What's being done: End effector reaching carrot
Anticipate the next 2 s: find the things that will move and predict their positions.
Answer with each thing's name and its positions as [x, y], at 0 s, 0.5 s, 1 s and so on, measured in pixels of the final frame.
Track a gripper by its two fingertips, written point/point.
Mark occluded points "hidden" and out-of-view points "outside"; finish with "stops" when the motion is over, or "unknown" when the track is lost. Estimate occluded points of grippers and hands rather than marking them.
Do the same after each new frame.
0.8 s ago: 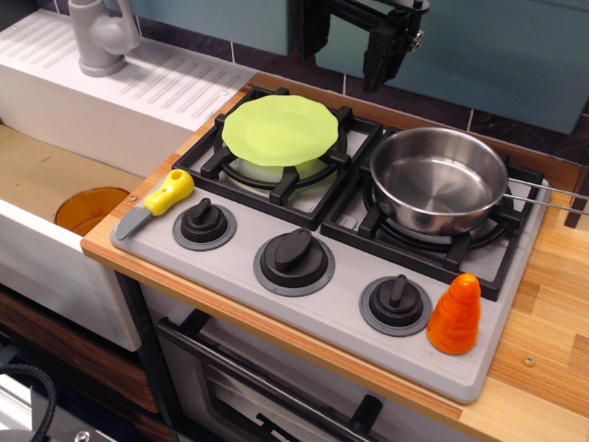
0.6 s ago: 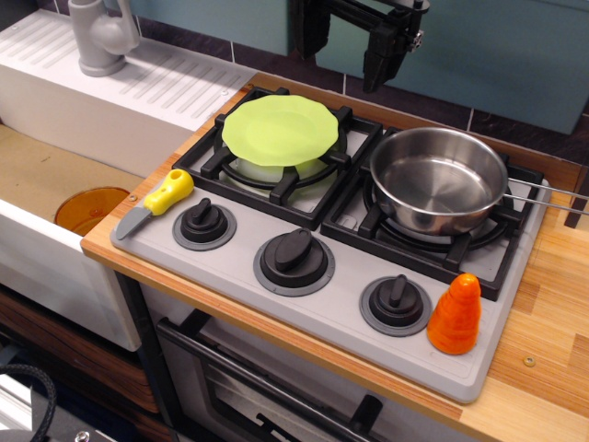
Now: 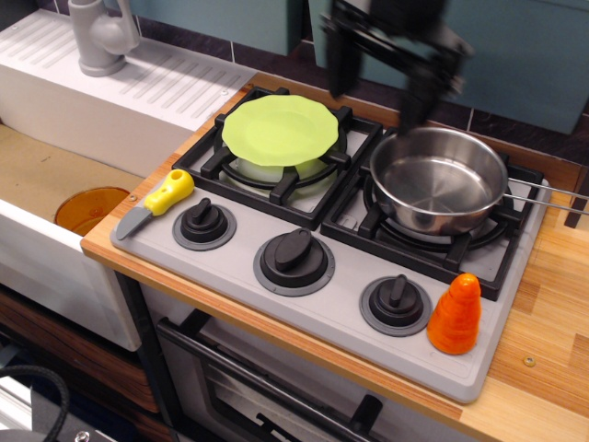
black robot gripper: [337, 96]/[405, 134] [381, 145]/[455, 194] [397, 210]/[480, 268] [374, 268]/[459, 332] [382, 281]/[466, 343]

